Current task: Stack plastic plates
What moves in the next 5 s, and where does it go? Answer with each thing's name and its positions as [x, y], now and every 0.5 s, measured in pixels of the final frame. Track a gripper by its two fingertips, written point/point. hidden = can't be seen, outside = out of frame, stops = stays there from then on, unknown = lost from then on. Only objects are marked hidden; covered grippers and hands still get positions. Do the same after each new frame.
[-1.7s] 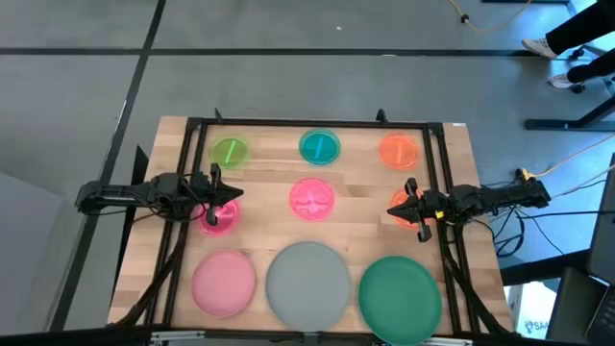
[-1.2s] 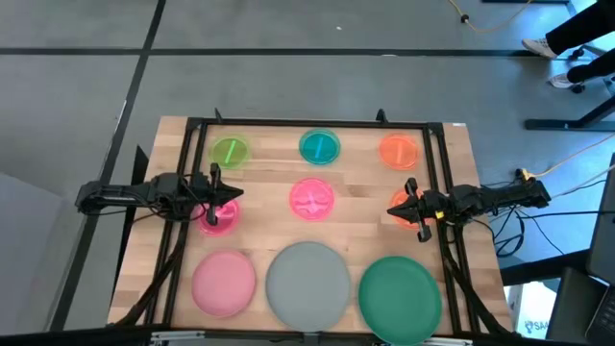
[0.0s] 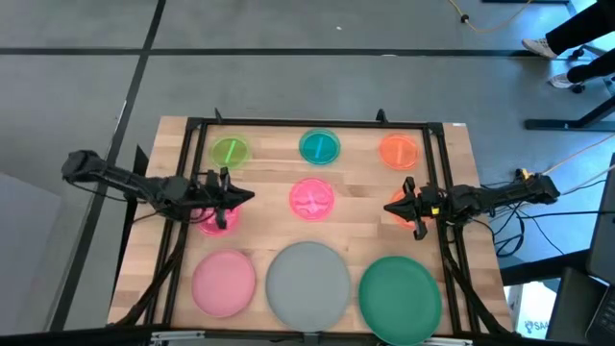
large green plate: [400, 300] [400, 300] [400, 300] [400, 300] [400, 300] [400, 300] [400, 300] [399, 300] [396, 301] [390, 300] [373, 296]
robot's left gripper: [257, 195]/[257, 195] [303, 221]/[303, 221] [351, 263]/[352, 263] [389, 282]/[389, 282] [392, 270]/[394, 276] [374, 264]/[379, 272] [371, 264]/[376, 271] [371, 266]/[375, 272] [375, 261]/[375, 262] [380, 260]/[380, 260] [359, 256]/[359, 257]
robot's right gripper: [384, 208]/[384, 208] [385, 212]/[385, 212] [394, 235]/[394, 234] [407, 254]/[407, 254] [410, 257]/[410, 257] [406, 254]/[406, 253] [406, 254]/[405, 253] [405, 253]/[405, 253] [405, 253]/[405, 253] [408, 253]/[408, 253] [414, 258]/[414, 258]

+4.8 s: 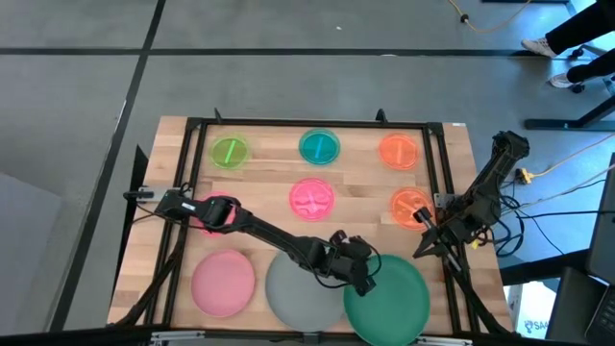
large green plate: [386, 300] [352, 289] [323, 283] [316, 289] [310, 284] stops
medium pale pink plate: [223, 284] [223, 284] [223, 284] [223, 284] [223, 284] [223, 284] [223, 284] [223, 283] [224, 281] [232, 278] [266, 271]
robot's left gripper: [369, 259]/[369, 259] [338, 248]/[338, 248] [298, 248]/[299, 248] [286, 253]/[287, 254] [282, 252]/[284, 254] [275, 255]/[281, 261] [246, 295]/[254, 301] [242, 300]/[248, 307] [241, 299]/[244, 302] [243, 298]/[243, 298] [277, 291]/[278, 292]

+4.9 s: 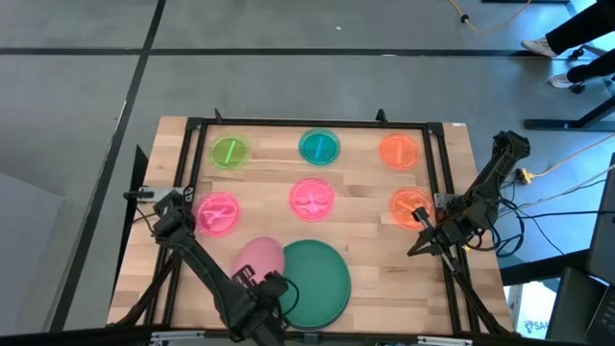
medium pale pink plate: [257, 271] [305, 269] [307, 271] [308, 277] stops
robot's left gripper: [271, 293]/[271, 294] [311, 297]/[311, 297] [312, 297]/[312, 297] [310, 300]/[312, 304] [316, 301]/[319, 308] [331, 264]/[335, 270] [334, 234]/[339, 243] [326, 219]/[332, 227] [322, 214]/[328, 222] [318, 213]/[321, 218] [320, 214]/[320, 214]

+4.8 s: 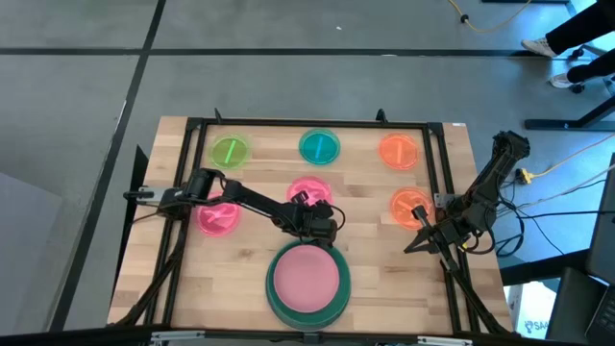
small translucent pink plate: [309, 197] [312, 200] [321, 225] [315, 244] [310, 263] [306, 279] stops
robot's left gripper: [319, 214]/[319, 215] [324, 214]/[324, 214] [330, 243]/[330, 243] [317, 294]/[317, 294] [316, 293]/[318, 298] [291, 277]/[294, 283] [274, 251]/[277, 257] [247, 221]/[252, 225] [234, 223]/[240, 229] [234, 221]/[240, 227] [230, 219]/[236, 224]
robot's right gripper: [405, 252]/[405, 252] [405, 252]/[405, 252] [404, 252]/[404, 252] [405, 252]/[404, 252] [405, 252]/[404, 252] [405, 252]/[404, 252] [405, 252]/[404, 252] [405, 252]/[404, 252] [401, 244]/[401, 244] [398, 246]/[398, 245] [393, 247]/[393, 247]

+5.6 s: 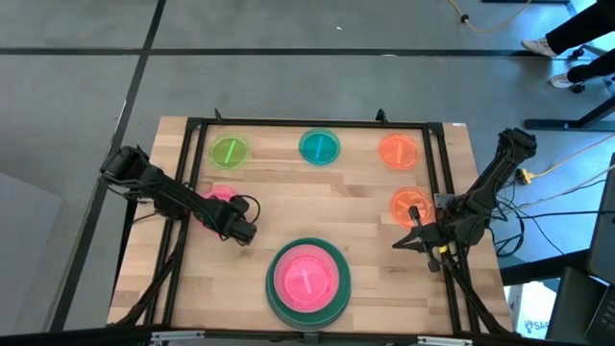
small translucent pink plate: [218, 208] [245, 213] [280, 228] [322, 258] [316, 264] [309, 270] [306, 275] stops
robot's left gripper: [235, 221]/[235, 221] [256, 227]/[256, 227] [285, 244]/[285, 244] [314, 278]/[314, 278] [311, 294]/[311, 295] [308, 288]/[308, 291] [306, 286]/[306, 292] [332, 287]/[331, 294] [322, 260]/[321, 267] [314, 265]/[313, 272] [306, 277]/[306, 283]
robot's right gripper: [393, 247]/[393, 247] [393, 247]/[393, 247] [393, 247]/[393, 247] [393, 246]/[393, 246] [393, 246]/[393, 246] [393, 246]/[393, 246] [393, 246]/[393, 246] [390, 235]/[390, 235] [377, 216]/[377, 216] [376, 216]/[376, 216] [395, 222]/[398, 217]

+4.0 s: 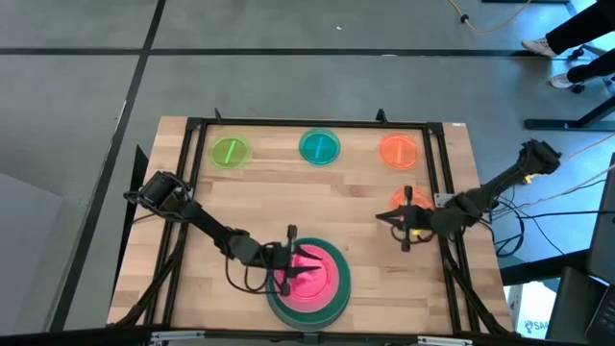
small translucent orange plate: [410, 208] [410, 208] [410, 208] [410, 208] [409, 205] [390, 206] [358, 222] [331, 251] [319, 265] [313, 268] [309, 273]
robot's left gripper: [322, 260]/[321, 267] [314, 265]/[313, 272] [306, 277]/[306, 283] [307, 276]/[306, 282] [307, 277]/[306, 283] [307, 277]/[306, 283] [302, 272]/[302, 278] [289, 266]/[290, 272] [280, 252]/[281, 257] stops
robot's right gripper: [377, 216]/[377, 216] [376, 216]/[376, 216] [395, 222]/[398, 217] [393, 224]/[399, 215] [397, 219]/[401, 214] [391, 220]/[391, 219] [363, 239]/[363, 239] [345, 269]/[345, 269] [328, 290]/[328, 290] [324, 287]/[324, 287] [326, 291]/[323, 285]

